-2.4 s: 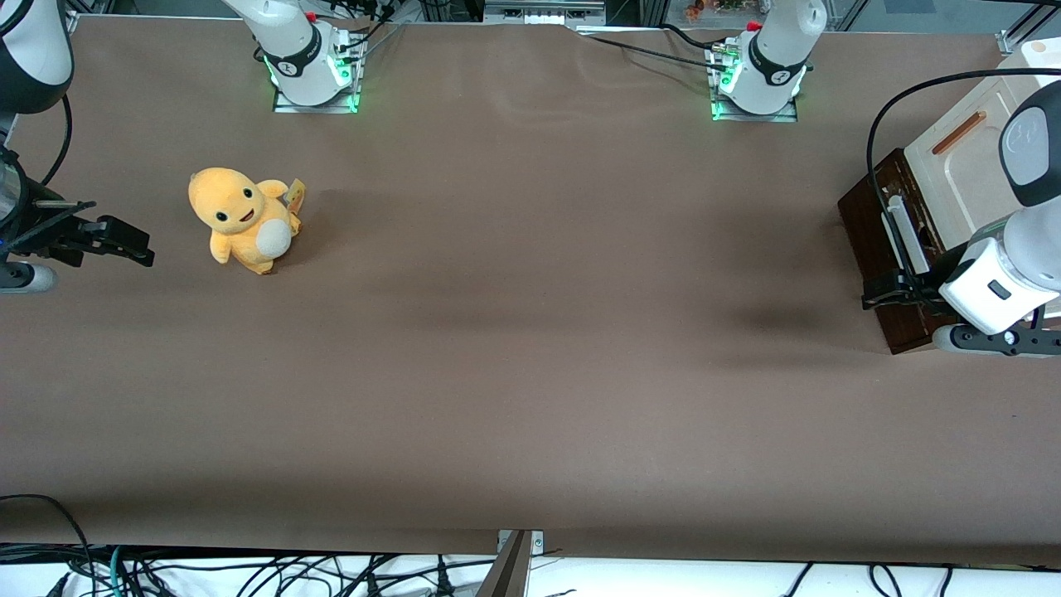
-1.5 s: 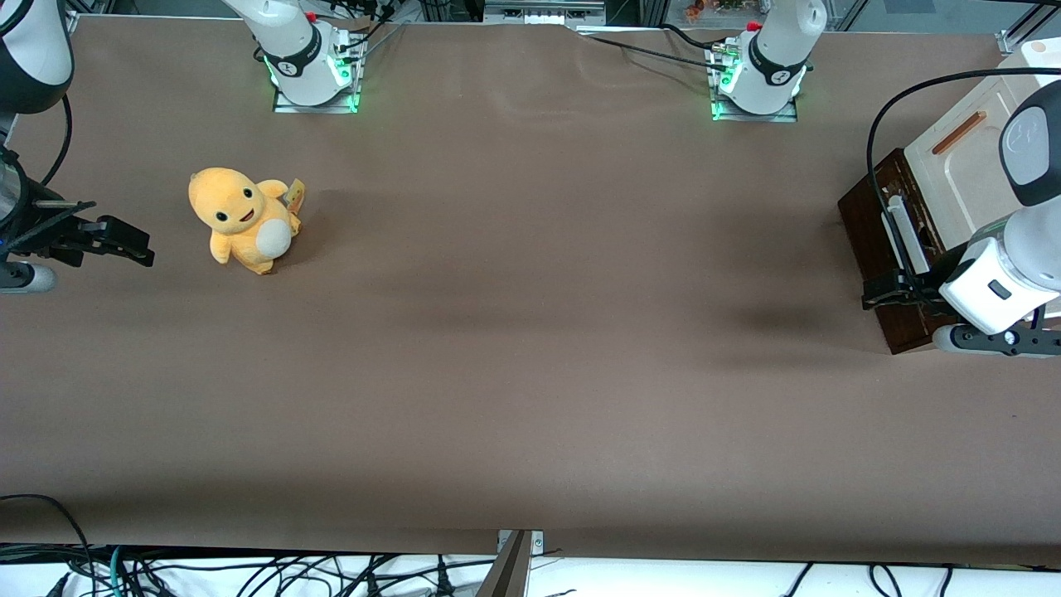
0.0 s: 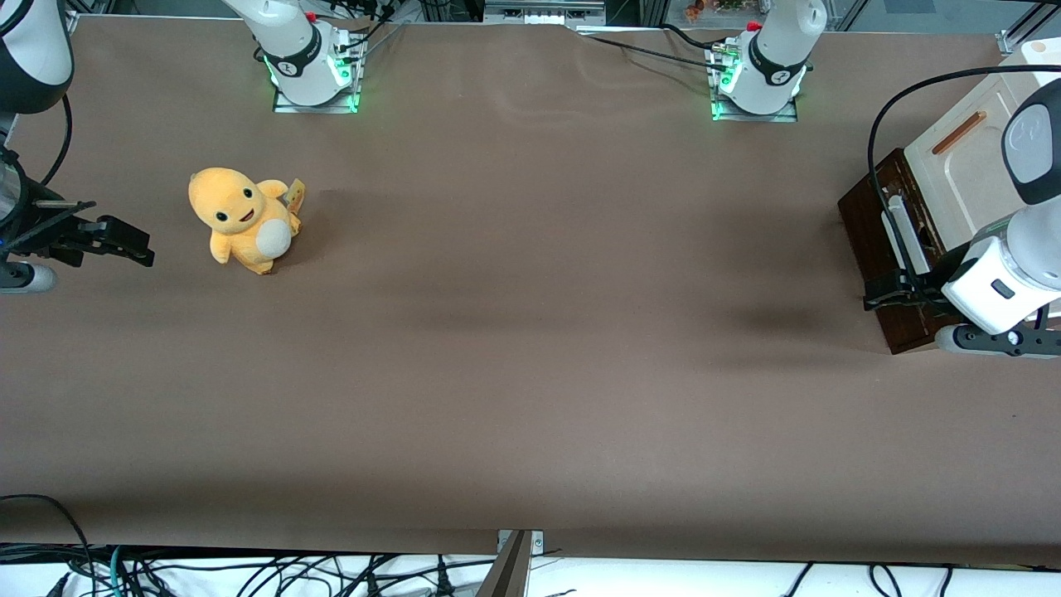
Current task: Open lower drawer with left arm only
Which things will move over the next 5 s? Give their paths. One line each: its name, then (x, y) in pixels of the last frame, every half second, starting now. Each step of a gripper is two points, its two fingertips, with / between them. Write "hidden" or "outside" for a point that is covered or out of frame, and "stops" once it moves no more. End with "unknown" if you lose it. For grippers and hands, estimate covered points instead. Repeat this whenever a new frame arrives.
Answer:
gripper: (868, 304)/(930, 308) (850, 296)/(915, 295) (833, 288)/(898, 280) (812, 283)/(874, 268) (826, 276)/(885, 261) (831, 279)/(883, 260) (837, 279)/(881, 257) (843, 272)/(883, 253) (840, 263)/(877, 247) (849, 253)/(884, 240) (864, 255)/(900, 241)

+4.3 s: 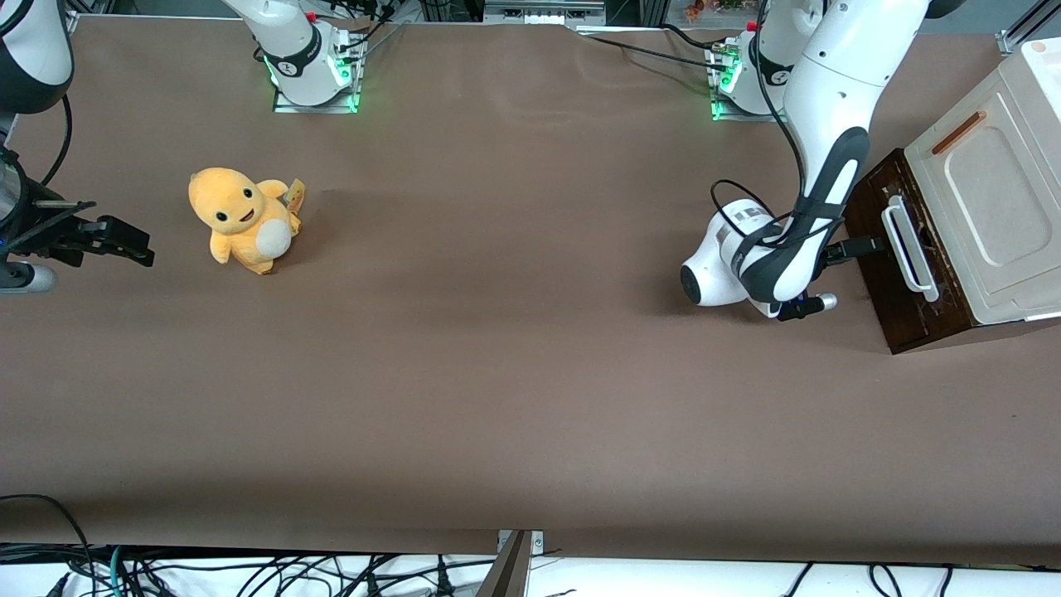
gripper: (843, 256)/(879, 242) (860, 255)/(896, 241) (873, 256)/(909, 242) (882, 257)/(918, 244) (893, 254)/(918, 245) (900, 252)/(913, 247) (902, 252)/(909, 249) (902, 252)/(909, 249) (899, 253)/(906, 250) (890, 255)/(897, 252) (879, 254)/(886, 251)

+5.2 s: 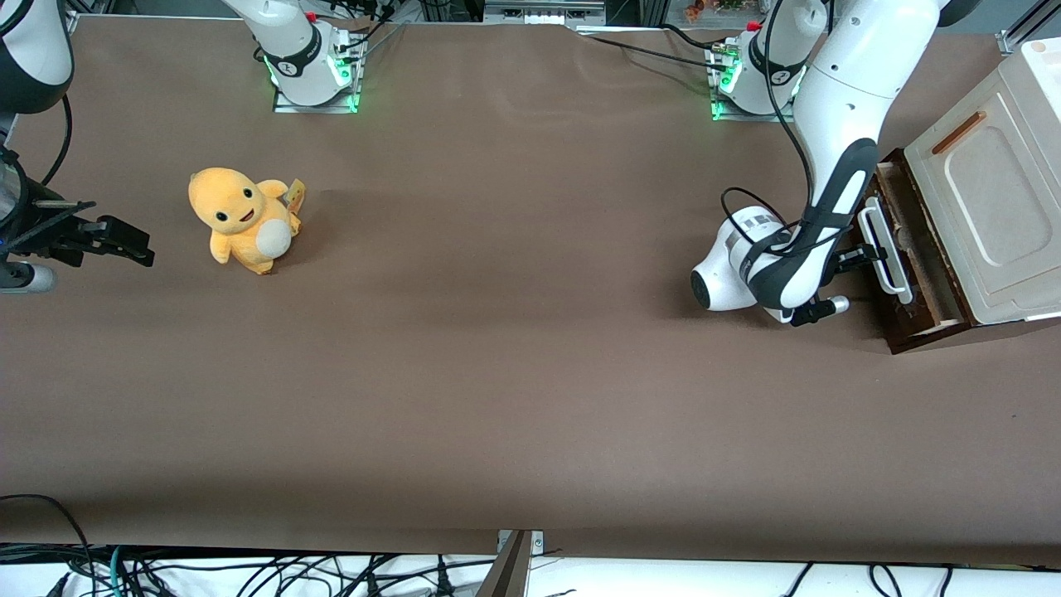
dark wooden lower drawer with white handle: (918, 247) (912, 248) (908, 249) (906, 249) (904, 249) (902, 249) stops
gripper: (877, 254)/(884, 251) (870, 254)/(877, 251) (865, 254)/(872, 251) (863, 254)/(870, 251) (861, 254)/(867, 251) (857, 254)/(864, 251) (856, 254)/(863, 251) (855, 254)/(862, 251) (853, 255)/(860, 251) (851, 255)/(858, 252) (827, 253)/(857, 239)

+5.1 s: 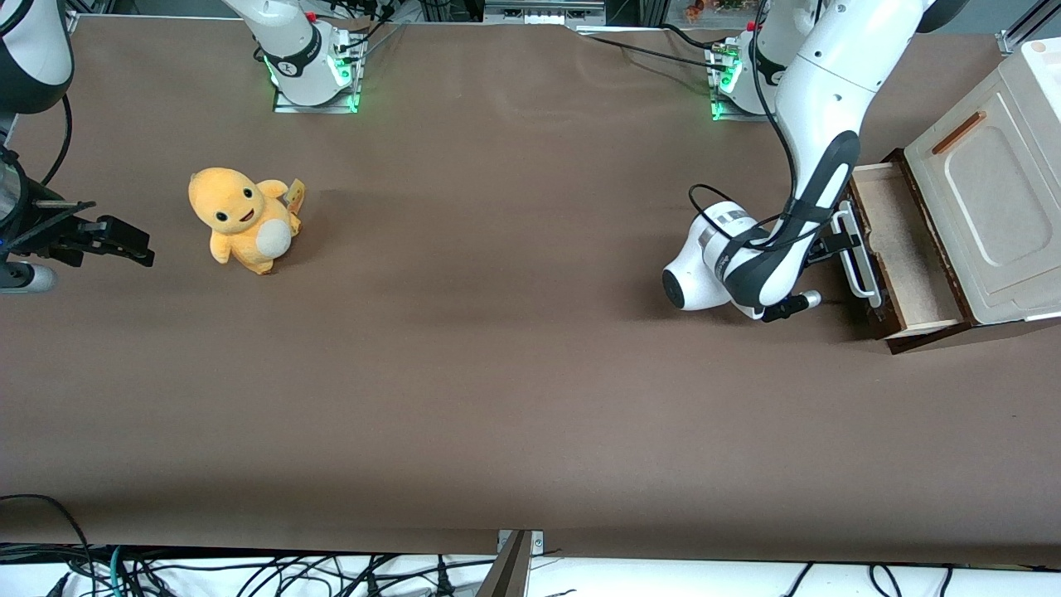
gripper: (825, 253)/(856, 238) (796, 261)/(833, 248) (767, 279)/(820, 262) (766, 285)/(823, 266) (793, 287)/(856, 270) (792, 285)/(855, 269) (833, 283)/(901, 273) (869, 290)/(934, 289) (884, 306)/(947, 308) (883, 321)/(947, 324) (888, 322)/(952, 324)

